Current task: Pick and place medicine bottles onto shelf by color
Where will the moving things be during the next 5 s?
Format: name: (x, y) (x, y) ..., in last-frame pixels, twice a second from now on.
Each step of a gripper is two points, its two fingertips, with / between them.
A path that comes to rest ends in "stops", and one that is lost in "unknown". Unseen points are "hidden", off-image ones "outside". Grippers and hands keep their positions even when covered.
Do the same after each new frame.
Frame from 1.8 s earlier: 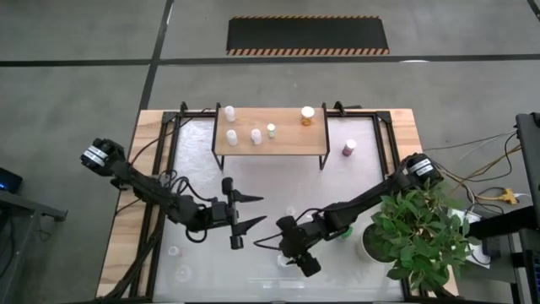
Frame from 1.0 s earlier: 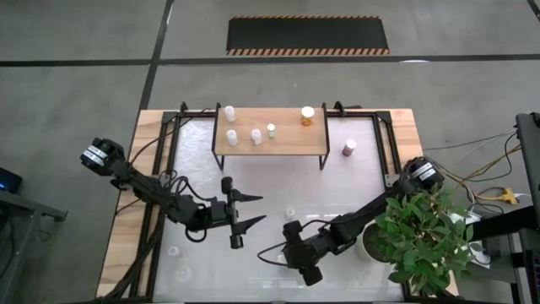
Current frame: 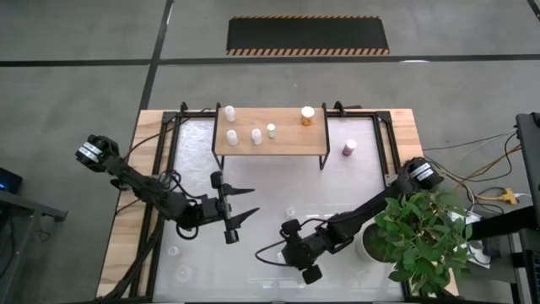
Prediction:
large white medicine bottle: (284, 258) (273, 167) (281, 136) (286, 117) (287, 115) (288, 114) (287, 116) stops
robot's left gripper: (255, 191)/(259, 207) (245, 192)/(249, 208) (244, 191)/(248, 207) (244, 191)/(248, 207) (244, 191)/(248, 207) (244, 191)/(248, 207) (244, 191)/(248, 207) (244, 191)/(248, 207) (256, 204)/(258, 220) (268, 215)/(270, 231) (268, 215)/(270, 231)
robot's right gripper: (286, 262)/(282, 253) (273, 172)/(275, 162) (288, 117)/(294, 111) (285, 113)/(293, 109) (283, 114)/(294, 108) (289, 102)/(295, 95) (296, 107)/(296, 107) (293, 113)/(293, 113) (285, 129)/(285, 129) (279, 168)/(279, 168) (281, 194)/(281, 194)

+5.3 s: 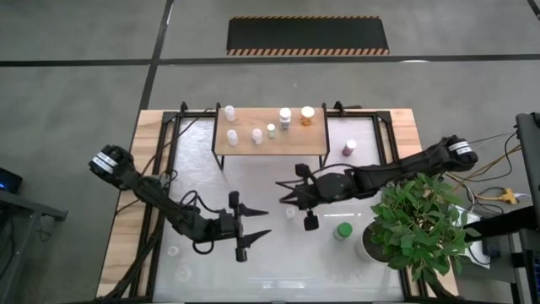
small white labeled bottle: (174, 252) hidden hidden hidden hidden hidden hidden hidden hidden hidden (251, 215)
robot's left gripper: (268, 214)/(270, 230) (262, 229)/(266, 238) (178, 254)/(188, 257) (166, 247)/(179, 250) (165, 252)/(178, 256) (188, 254)/(195, 256) (246, 209)/(251, 213) (244, 200)/(248, 205) (242, 201)/(248, 208) (243, 198)/(249, 207) (258, 209)/(260, 222)
robot's right gripper: (279, 201)/(279, 201) (283, 205)/(283, 205) (283, 207)/(283, 207) (283, 208)/(283, 208) (284, 208)/(284, 208) (285, 208)/(285, 208) (290, 208)/(290, 208) (291, 207)/(291, 207) (291, 207)/(291, 207) (291, 207)/(291, 207) (277, 216)/(276, 209)

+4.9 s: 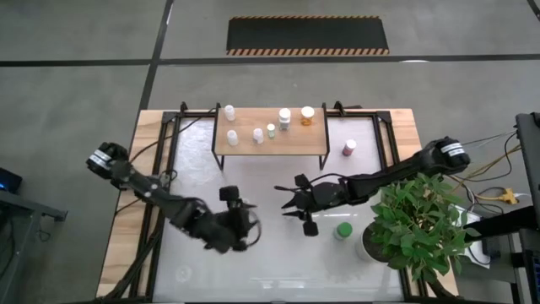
small white labeled bottle: (251, 215) hidden hidden hidden hidden hidden (298, 140) (302, 132) hidden hidden (309, 133)
robot's left gripper: (257, 204)/(259, 216) (253, 208)/(255, 221) (248, 204)/(250, 218) (248, 205)/(250, 218) (245, 199)/(248, 212) (244, 194)/(247, 207) (243, 185)/(247, 198) (239, 177)/(244, 189) stops
robot's right gripper: (282, 214)/(281, 209) (257, 211)/(258, 197) (244, 210)/(246, 197) (242, 207)/(243, 200) (256, 208)/(256, 200) (281, 184)/(282, 176) (297, 137)/(300, 131) (297, 131)/(301, 127) (302, 135)/(307, 129) (303, 135)/(309, 128) (303, 132)/(309, 125)

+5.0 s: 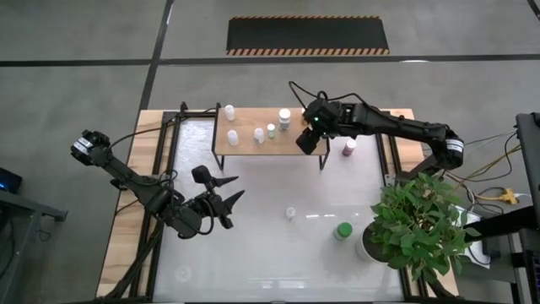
robot's right gripper: (303, 132)/(309, 125) (285, 114)/(287, 110) (282, 111)/(282, 111) (284, 109)/(284, 109) (282, 114)/(282, 114) (288, 112)/(288, 112) (291, 107)/(291, 107) (286, 101)/(286, 101) (284, 106)/(284, 106) (284, 121)/(284, 121) (290, 112)/(290, 112)

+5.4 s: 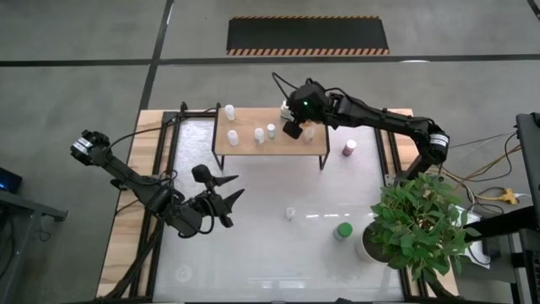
robot's right gripper: (289, 107)/(289, 107) (286, 104)/(286, 104) (283, 106)/(283, 106) (285, 123)/(285, 123) (287, 119)/(287, 119) (280, 116)/(280, 116) (278, 115)/(278, 115) (276, 121)/(276, 121) (287, 178)/(287, 178) (293, 208)/(293, 208) (295, 215)/(293, 204)

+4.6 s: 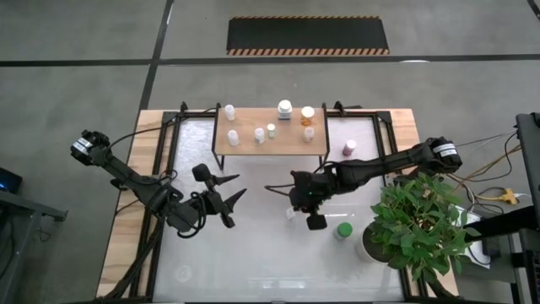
small white medicine bottle: (290, 214) (290, 214) (290, 214) (290, 214) (290, 214) (290, 213) (286, 208) (277, 169) (278, 138) (283, 134) (285, 134)
robot's right gripper: (293, 211)/(293, 210) (293, 217)/(290, 203) (291, 220)/(289, 205) (289, 216)/(288, 202) (290, 217)/(289, 203) (286, 217)/(285, 206) (281, 213)/(281, 206) (272, 167)/(274, 160) (279, 136)/(283, 130) (283, 135)/(288, 129) (284, 134)/(289, 128)

